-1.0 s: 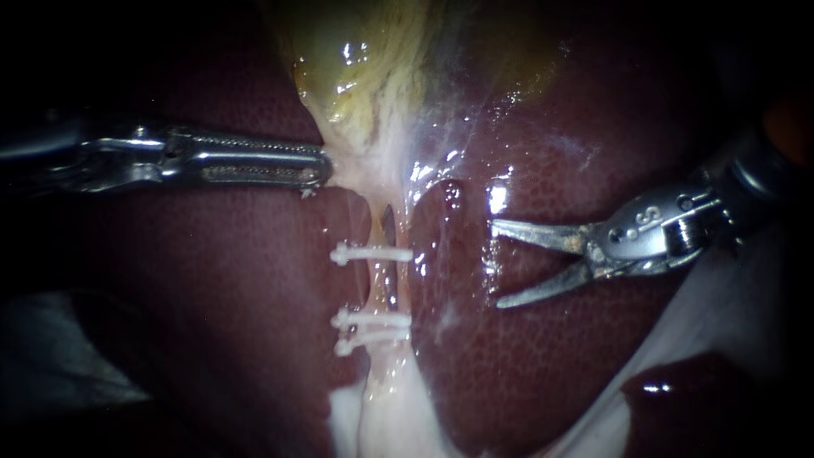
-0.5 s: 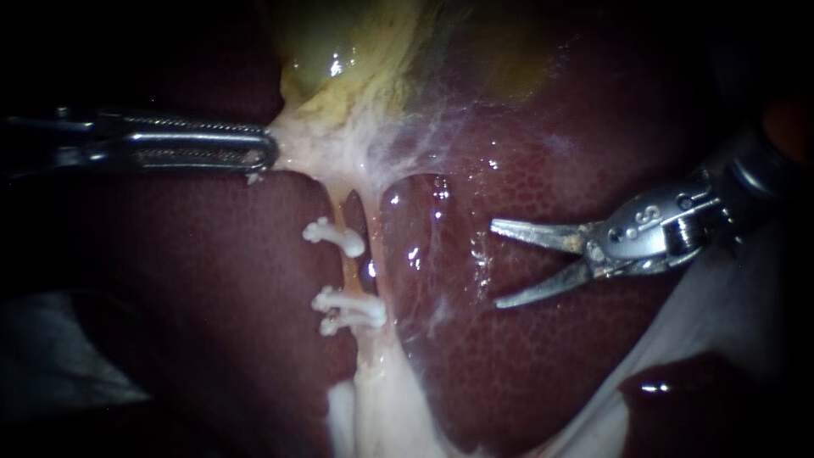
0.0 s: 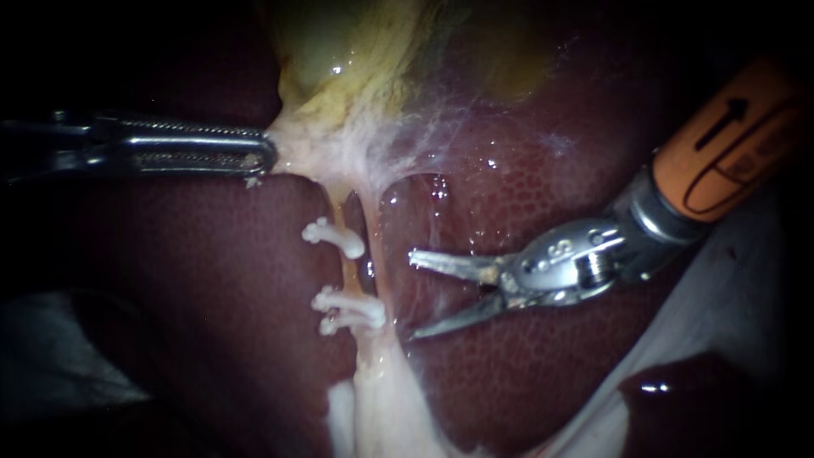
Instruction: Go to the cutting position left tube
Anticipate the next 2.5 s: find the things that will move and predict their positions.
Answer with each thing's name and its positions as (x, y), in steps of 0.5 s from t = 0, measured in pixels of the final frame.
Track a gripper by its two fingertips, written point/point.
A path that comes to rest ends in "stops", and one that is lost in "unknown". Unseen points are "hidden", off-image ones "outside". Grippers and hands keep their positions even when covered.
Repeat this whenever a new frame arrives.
right gripper: (411, 257)/(407, 337) (366, 270)/(371, 340) (343, 269)/(347, 337) (319, 268)/(323, 333) (286, 267)/(293, 329) (266, 266)/(275, 326)

